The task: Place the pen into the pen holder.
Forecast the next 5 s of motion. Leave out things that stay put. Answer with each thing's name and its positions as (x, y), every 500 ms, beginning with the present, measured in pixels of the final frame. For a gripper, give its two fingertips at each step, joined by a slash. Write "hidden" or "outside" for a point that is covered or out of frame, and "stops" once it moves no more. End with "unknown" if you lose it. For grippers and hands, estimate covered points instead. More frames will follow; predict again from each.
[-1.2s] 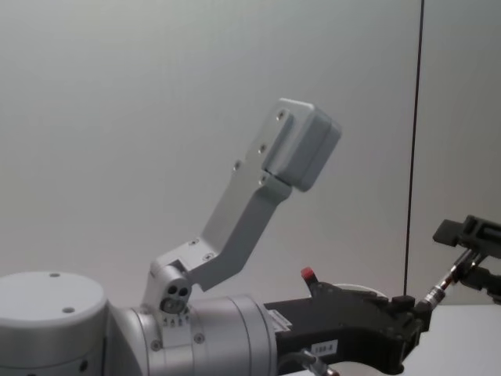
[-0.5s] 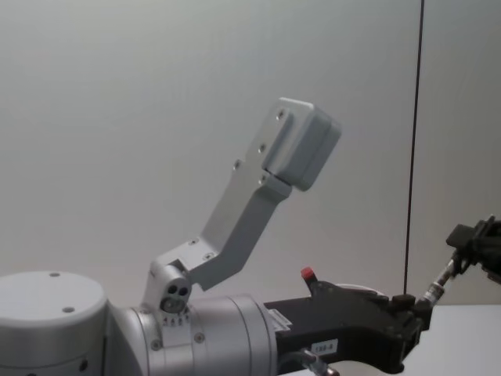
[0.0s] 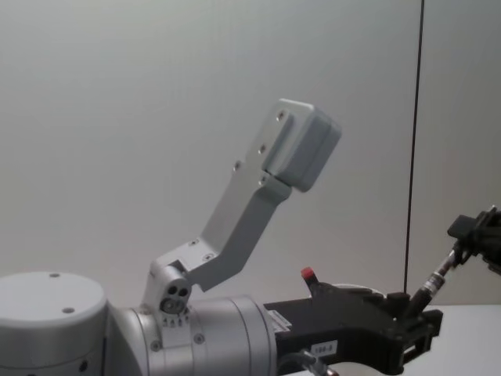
black and silver pen: (443, 271) (446, 268) (457, 253) (456, 234) (436, 221) (417, 208) (392, 217) (373, 234) (362, 256) hidden hidden
left gripper: (401, 302)/(435, 321) (387, 295)/(453, 330) (379, 292)/(460, 335) stops
right gripper: (456, 228)/(464, 245) (458, 222)/(467, 239) (466, 205)/(475, 221) (463, 186)/(472, 198) (442, 176)/(450, 186) (420, 166)/(428, 173) (394, 177)/(400, 181) (374, 193)/(380, 196) (359, 215)/(366, 218) (342, 221)/(350, 223) (342, 215)/(352, 218)

